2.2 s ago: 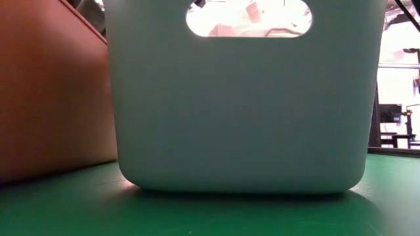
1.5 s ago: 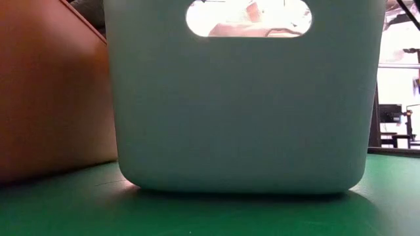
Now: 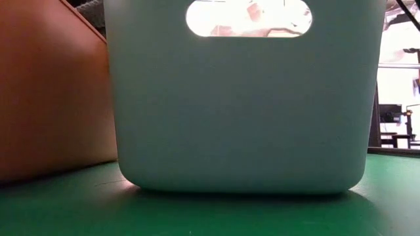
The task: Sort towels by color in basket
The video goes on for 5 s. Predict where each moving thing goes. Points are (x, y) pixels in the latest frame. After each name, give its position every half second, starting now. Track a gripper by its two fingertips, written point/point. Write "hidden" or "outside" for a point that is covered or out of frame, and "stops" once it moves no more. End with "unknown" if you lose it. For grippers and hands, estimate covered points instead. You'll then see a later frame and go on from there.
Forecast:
gray towel: (94, 13) (93, 12) (93, 12) (93, 11) (92, 11) (90, 10) (89, 10) (94, 18) (99, 28) (99, 30) (98, 23)

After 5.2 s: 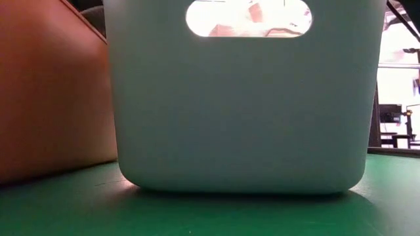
black robot gripper: (79, 23)/(92, 23) (82, 31)/(95, 31) (83, 36)/(96, 36) (81, 36)/(94, 36) (79, 36)/(92, 36) (69, 36)/(82, 36) (65, 37)/(77, 37) (65, 38)/(77, 38) (64, 39)/(76, 39) (65, 42)/(78, 42) (80, 41)/(93, 41)

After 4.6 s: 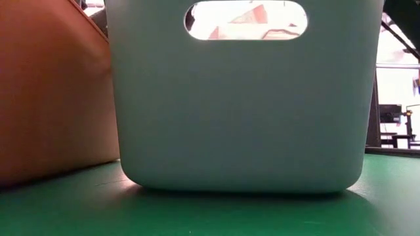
gray towel: (101, 20) (95, 24) (88, 19) (85, 13) (85, 13) (87, 13) (89, 14) hidden hidden hidden (89, 9)
black robot gripper: (66, 43)/(79, 43) (83, 40)/(97, 40) (91, 46)/(106, 46) (93, 50)/(110, 50) (95, 43)/(115, 43) (103, 38)/(121, 38) (110, 33)/(128, 33) (102, 44)/(119, 44) (95, 52)/(112, 52) (98, 45)/(117, 45) (109, 41)/(135, 42)

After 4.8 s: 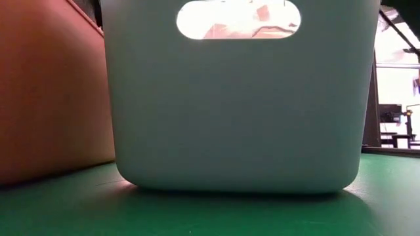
gray towel: (88, 9) (91, 11) (94, 13) stops
white and pink striped towel: hidden hidden hidden hidden hidden hidden hidden (195, 23) (232, 17) (268, 11) (249, 8)
black robot gripper: (102, 33)/(125, 33) (121, 53)/(149, 56) (140, 74)/(174, 79) (150, 94)/(187, 100) (154, 115)/(194, 118) (161, 134)/(184, 134) (174, 98)/(184, 98) outside outside outside outside

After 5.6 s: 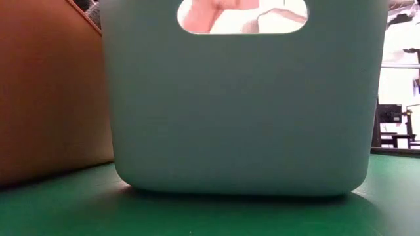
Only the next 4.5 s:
white and pink striped towel: (217, 10) (228, 16) (239, 20) (239, 26) (242, 26) (241, 21) stops
mint green basket: (243, 90) (243, 90) (243, 90) (246, 90) (252, 90) (254, 90) (254, 90) (254, 90) (250, 90) (241, 89)
black robot gripper: outside outside outside (209, 37)/(222, 37) (209, 46)/(230, 46) (213, 16)/(240, 16) outside outside outside outside

